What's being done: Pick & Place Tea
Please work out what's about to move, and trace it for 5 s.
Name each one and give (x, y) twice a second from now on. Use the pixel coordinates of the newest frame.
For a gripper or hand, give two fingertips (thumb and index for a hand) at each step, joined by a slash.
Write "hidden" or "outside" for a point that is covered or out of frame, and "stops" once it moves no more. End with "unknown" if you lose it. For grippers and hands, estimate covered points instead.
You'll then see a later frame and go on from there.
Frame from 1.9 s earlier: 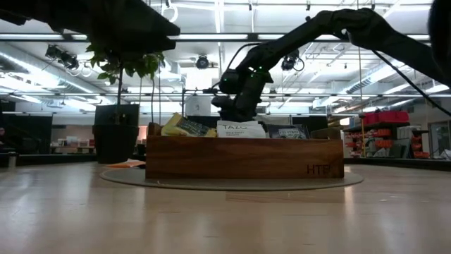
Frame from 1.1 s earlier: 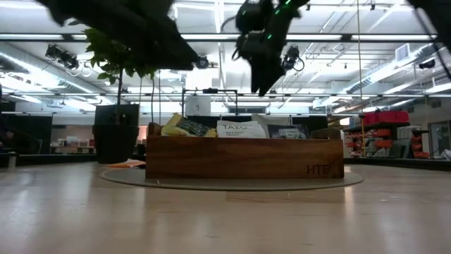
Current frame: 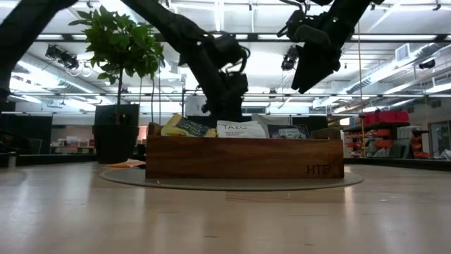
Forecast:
human hand: outside outside outside outside outside outside outside outside (86, 21)/(197, 67) (104, 51)/(228, 98) (98, 66)/(224, 113)
robot's left gripper: (236, 130)/(244, 129) (234, 136)/(244, 135) (235, 150)/(247, 148) (224, 157)/(236, 156) (225, 160)/(238, 157) (222, 155)/(235, 151) (209, 144)/(214, 141) (235, 141)/(225, 144) (225, 156)/(213, 158) (234, 157)/(221, 161) (233, 156)/(221, 160)
robot's right gripper: (293, 89)/(300, 93) (292, 93)/(299, 98) (296, 82)/(303, 90) (296, 76)/(303, 84) (293, 74)/(300, 83) (294, 74)/(300, 83) (294, 73)/(300, 82) stops

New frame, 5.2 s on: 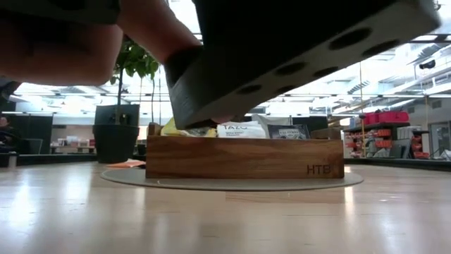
human hand: (95, 72)/(222, 119) (116, 41)/(227, 99) outside outside outside outside outside outside outside outside outside
robot's left gripper: (231, 157)/(219, 160) (226, 159)/(215, 161) (232, 149)/(223, 153) (244, 102)/(244, 103) (252, 96)/(252, 97) (220, 107)/(220, 107) (204, 65)/(206, 65) (139, 95)/(140, 96) (129, 85)/(131, 87) (142, 59)/(143, 59) (164, 39)/(166, 38)
robot's right gripper: (294, 70)/(299, 81) (297, 69)/(299, 81) (297, 71)/(300, 82) (314, 89)/(320, 93) (321, 83)/(326, 84) (322, 79)/(326, 77) (262, 107)/(270, 110) (228, 123)/(238, 127) (236, 109)/(240, 114) (232, 101)/(233, 108) (232, 106)/(244, 110)

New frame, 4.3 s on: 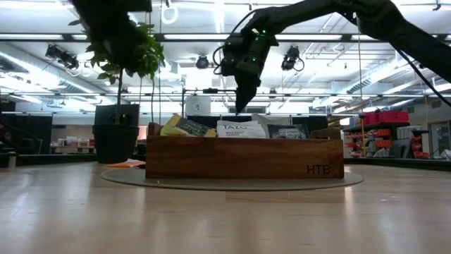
robot's left gripper: (135, 70)/(136, 71) (160, 42)/(161, 41) (166, 32)/(168, 30) (160, 16)/(161, 13) (156, 2)/outside (158, 1)/outside outside outside (195, 13)/(197, 10) (225, 39)/(226, 37) (240, 94)/(243, 93)
robot's right gripper: (237, 106)/(238, 110) (232, 102)/(240, 108) (216, 126)/(233, 136) (218, 136)/(238, 151) (235, 147)/(256, 158) (229, 150)/(249, 160) (226, 150)/(233, 154) (243, 70)/(244, 71) (263, 17)/(264, 19) outside/(282, 3) outside/(286, 1)

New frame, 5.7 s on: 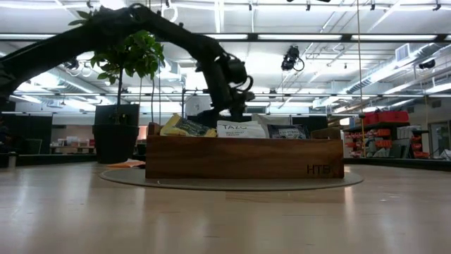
robot's left gripper: (229, 137)/(243, 132) (217, 159)/(230, 157) (224, 160)/(237, 157) (225, 162)/(235, 159) (215, 162)/(221, 160) (224, 145)/(225, 145) (229, 146)/(229, 146) (217, 159)/(217, 159) (202, 157)/(202, 157) (233, 143)/(233, 143) (243, 135)/(243, 135)
robot's right gripper: outside/(289, 1) outside outside outside outside outside outside outside stops

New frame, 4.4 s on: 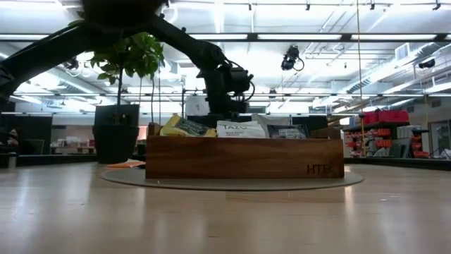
human hand: outside outside (151, 56)/(227, 81) (93, 93)/(166, 139) (28, 127)/(99, 171) outside outside outside outside outside outside
robot's left gripper: (226, 146)/(226, 146) (241, 137)/(241, 137) (234, 151)/(234, 151) (226, 158)/(226, 158) (218, 163)/(218, 163) (192, 165)/(192, 165) (179, 152)/(179, 152) (192, 150)/(187, 148) (192, 165)/(179, 163) (190, 171)/(182, 170) (183, 169)/(183, 169)

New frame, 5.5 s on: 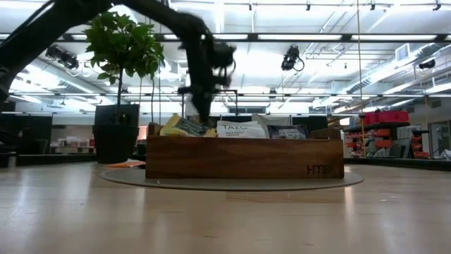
yellow-green tea packet: hidden (239, 69) (251, 39) (261, 13) (264, 7) (264, 6) (264, 6) (271, 6) (274, 7) (275, 7) (271, 13)
robot's left gripper: (206, 122)/(206, 122) (243, 68)/(243, 68) (258, 21)/(259, 21) (264, 9)/(264, 9) (267, 3)/(267, 3) (268, 1)/(268, 1) (269, 0)/(270, 0) outside outside (223, 8)/(226, 4) outside
robot's right gripper: outside outside (280, 4)/(285, 14) outside/(276, 17) outside/(273, 10) outside/(271, 4) outside (280, 4)/(280, 4) (290, 10)/(290, 10) (294, 11)/(294, 11) (296, 10)/(296, 10)

